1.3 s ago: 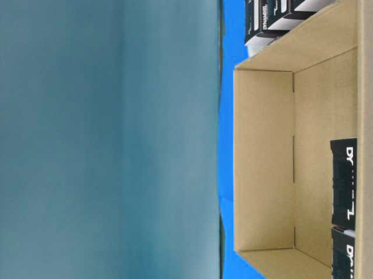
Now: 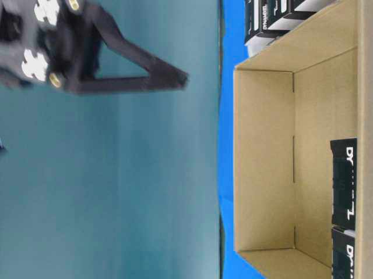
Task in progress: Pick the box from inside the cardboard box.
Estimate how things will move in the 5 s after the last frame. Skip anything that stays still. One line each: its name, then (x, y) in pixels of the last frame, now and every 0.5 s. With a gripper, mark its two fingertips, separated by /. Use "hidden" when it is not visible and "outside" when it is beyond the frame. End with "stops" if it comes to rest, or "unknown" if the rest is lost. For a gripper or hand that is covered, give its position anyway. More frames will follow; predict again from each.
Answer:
black and white Dynamixel box: (367, 183) (367, 183) (367, 183) (367, 183) (367, 183) (367, 183) (364, 184) (360, 185) (353, 183) (345, 181) (342, 179)
black robot gripper: (187, 80)/(183, 82) (215, 109)/(210, 111) (243, 139)/(238, 141) (292, 156)/(285, 156) (330, 183)/(317, 178) (358, 200)/(340, 188) (364, 197)/(346, 187) (371, 194)/(352, 186) (358, 190)/(342, 182) (345, 187)/(331, 178) (362, 176)/(346, 173)

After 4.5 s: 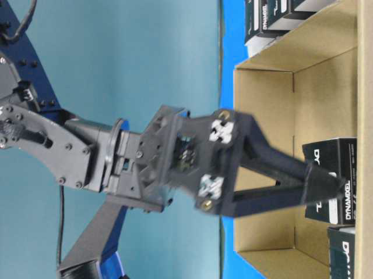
black and white Dynamixel box: (345, 181) (342, 179) (341, 178) (310, 175) (200, 100) (121, 41) hidden hidden hidden hidden hidden
black robot gripper: (345, 187)/(331, 178) (363, 175)/(346, 173) (372, 166)/(355, 170) (324, 167)/(312, 165) (207, 81)/(198, 85) (126, 13)/(119, 23) outside outside outside outside outside

